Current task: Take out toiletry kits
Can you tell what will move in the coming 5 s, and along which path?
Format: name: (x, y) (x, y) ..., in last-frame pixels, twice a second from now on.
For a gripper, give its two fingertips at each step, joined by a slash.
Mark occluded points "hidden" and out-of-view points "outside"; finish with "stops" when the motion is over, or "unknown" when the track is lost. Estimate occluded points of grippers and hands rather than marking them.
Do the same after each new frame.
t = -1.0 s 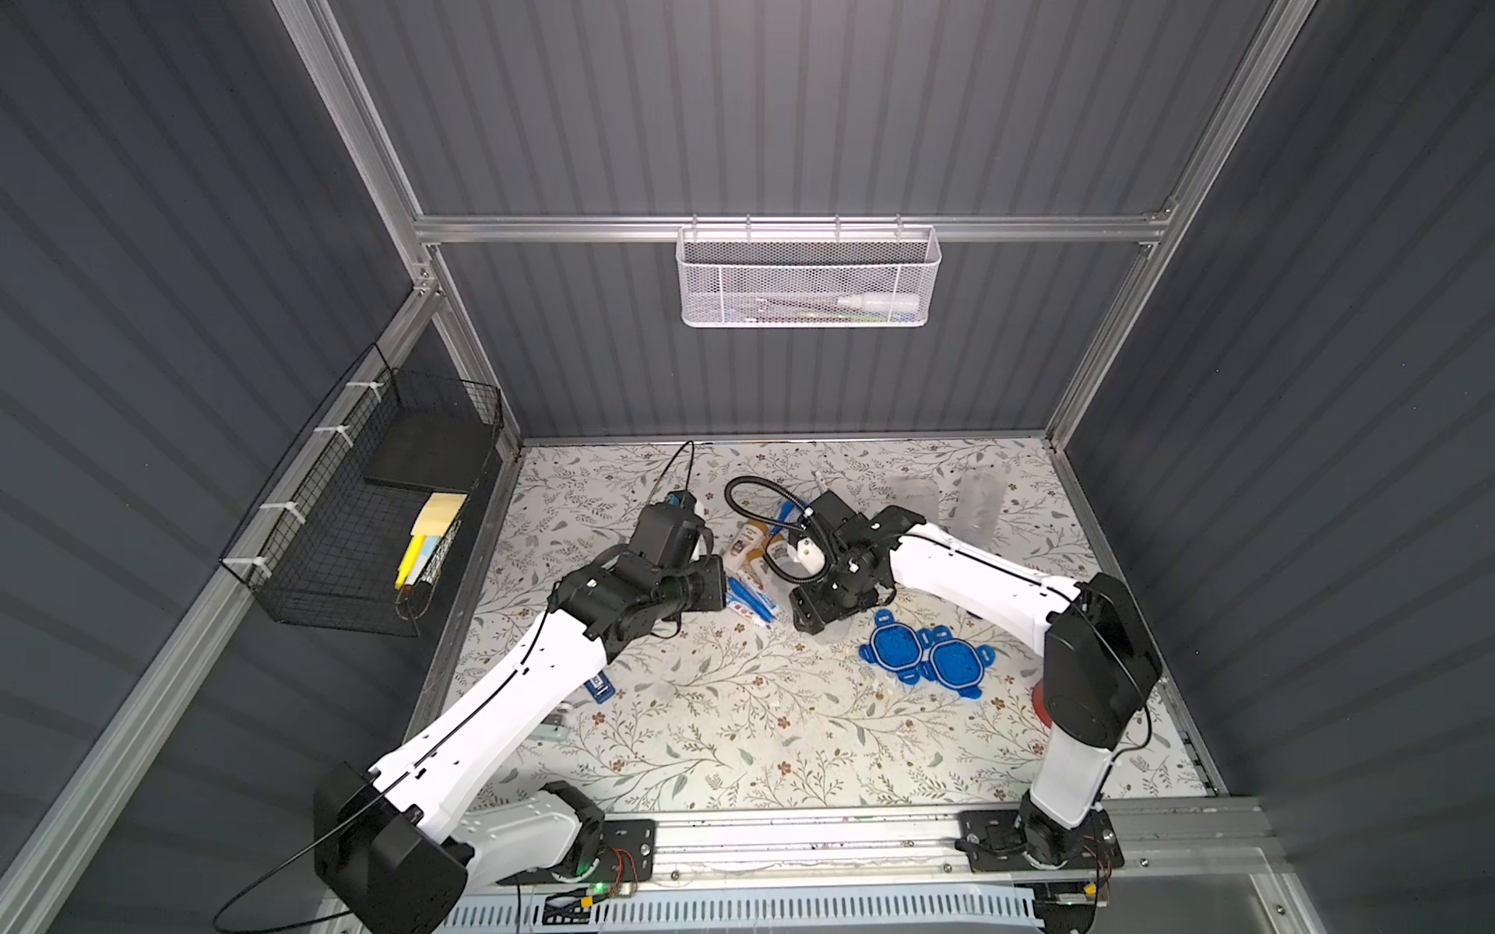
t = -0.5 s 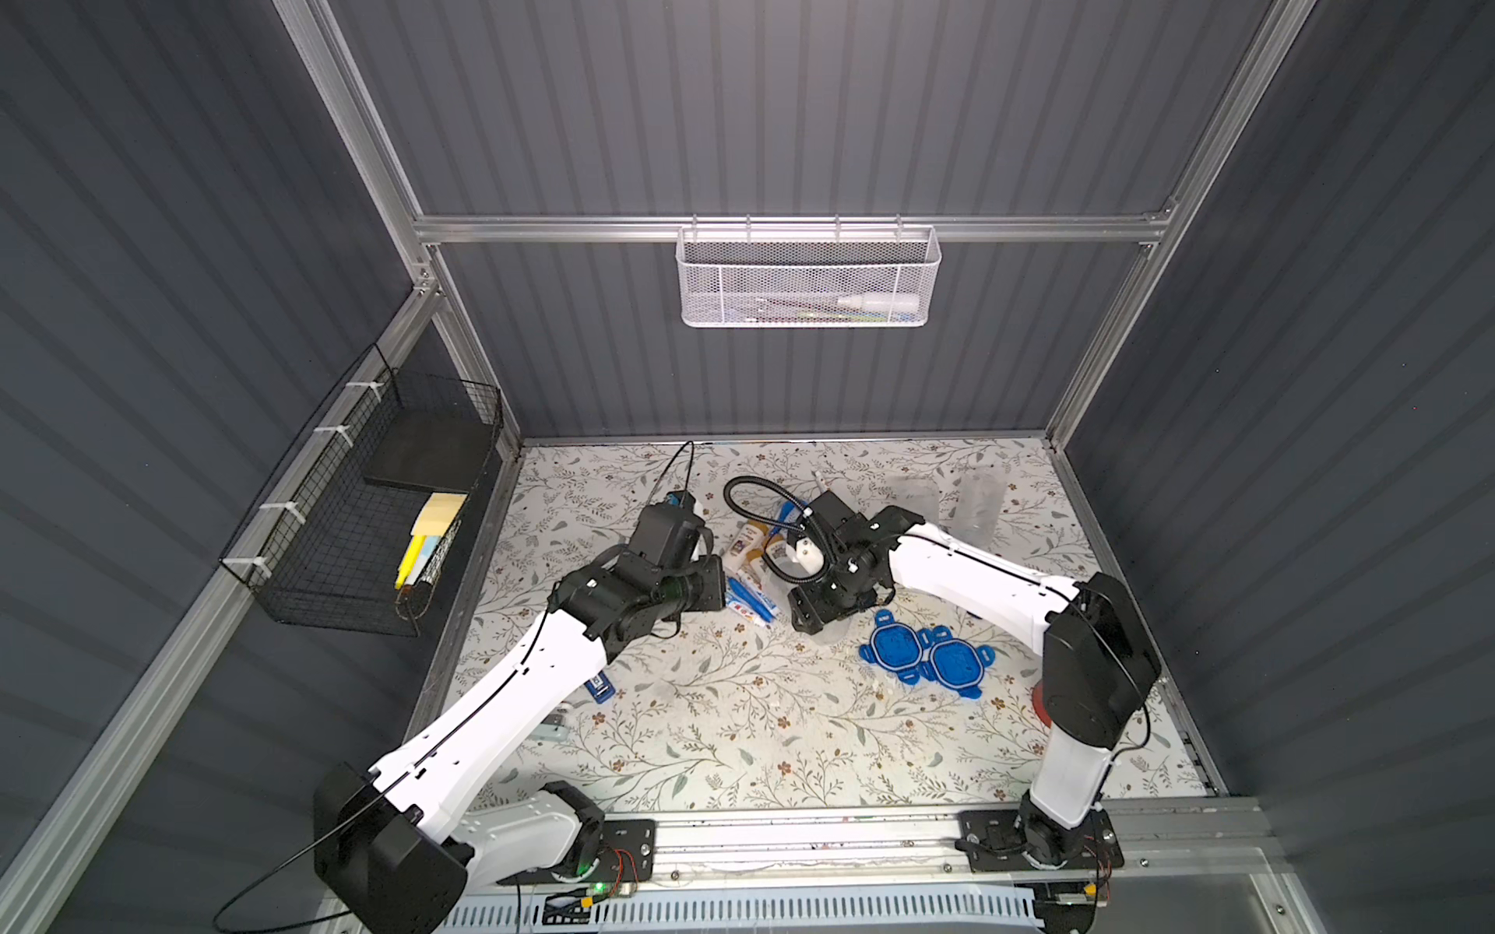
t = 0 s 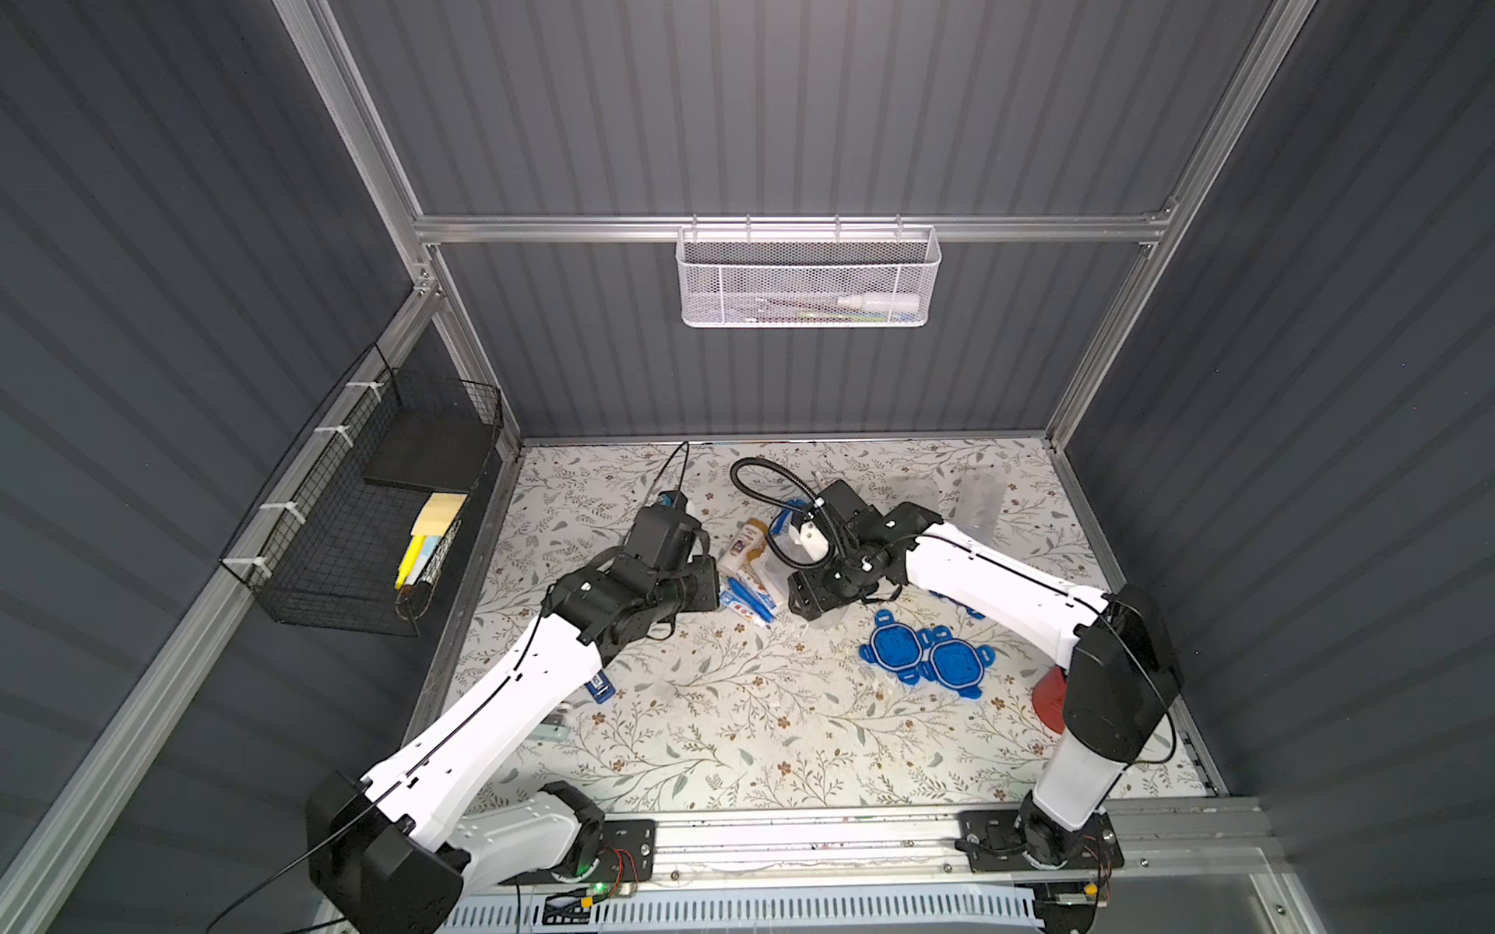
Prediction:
left gripper: (703, 567)/(713, 591) (687, 573)/(697, 599) (670, 579)/(682, 607) (656, 592)/(667, 620) (641, 607)/(653, 635) (633, 617)/(644, 645) (631, 619)/(642, 647) (633, 619)/(644, 647) (633, 619)/(645, 647) (650, 596)/(661, 625) (672, 568)/(682, 597)
right gripper: (801, 614)/(790, 593) (761, 591)/(752, 570) (722, 567)/(715, 546) (694, 564)/(687, 542) (667, 566)/(660, 542) (656, 573)/(649, 548) (656, 578)/(649, 555) (653, 579)/(646, 556) (652, 577)/(645, 554) (682, 561)/(684, 543) (719, 542)/(733, 531)

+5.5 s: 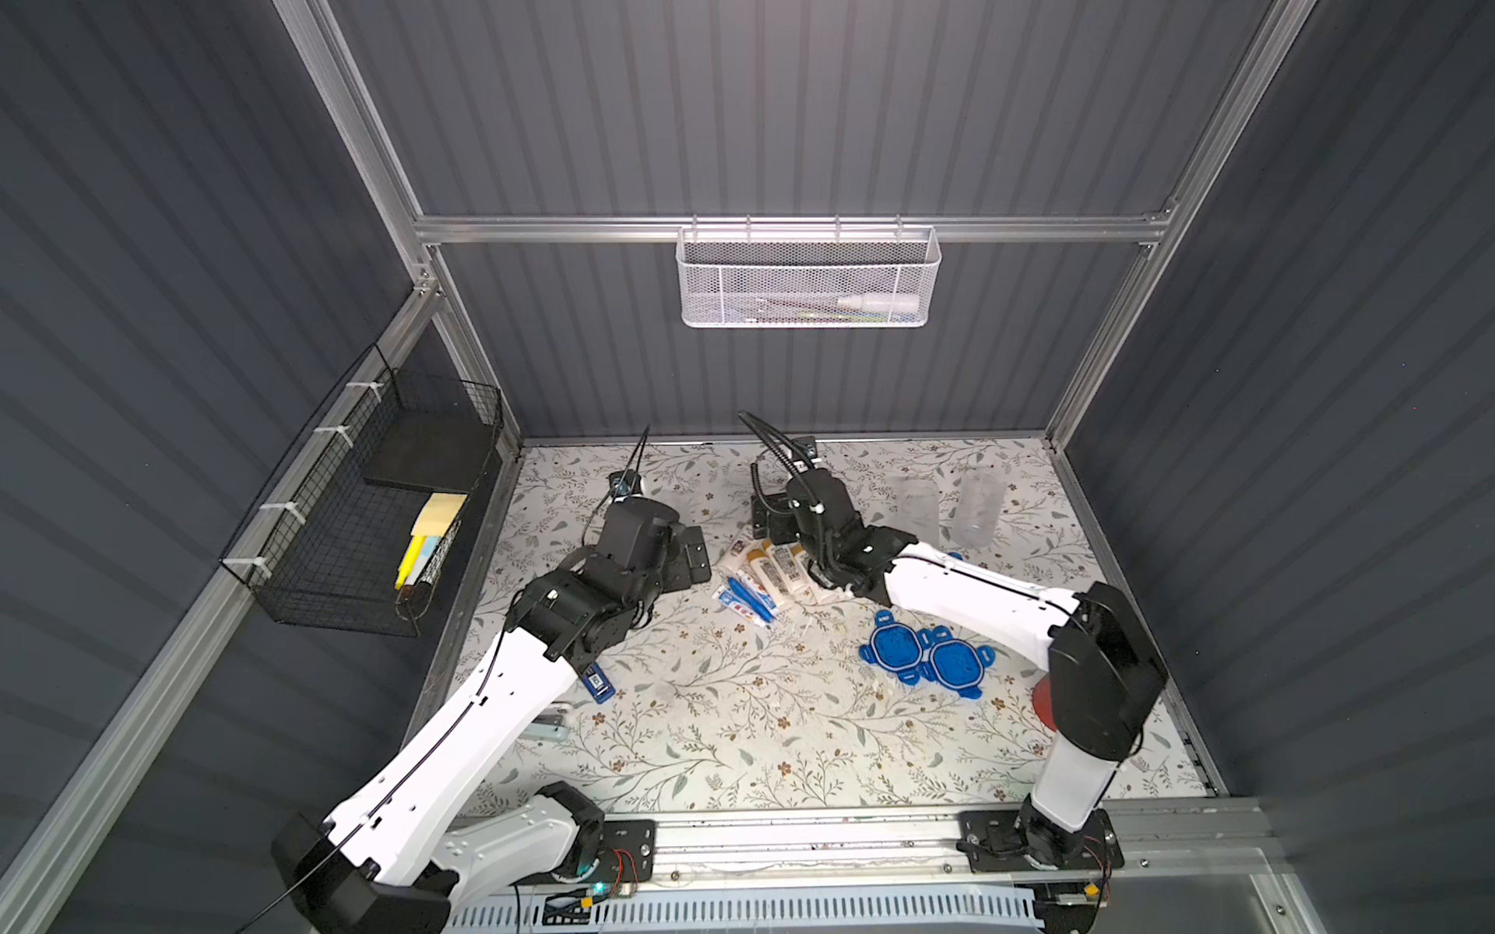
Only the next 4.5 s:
left gripper: (694, 539)/(703, 570) (618, 553)/(640, 562) (575, 558)/(607, 556) (575, 566)/(621, 563) (575, 573)/(634, 571) stops
right gripper: (757, 523)/(782, 518) (828, 542)/(858, 543) (897, 556)/(930, 563) (911, 560)/(945, 567) (925, 564)/(960, 571) (940, 566)/(975, 573) (955, 562)/(994, 565) (968, 564)/(1010, 564) stops

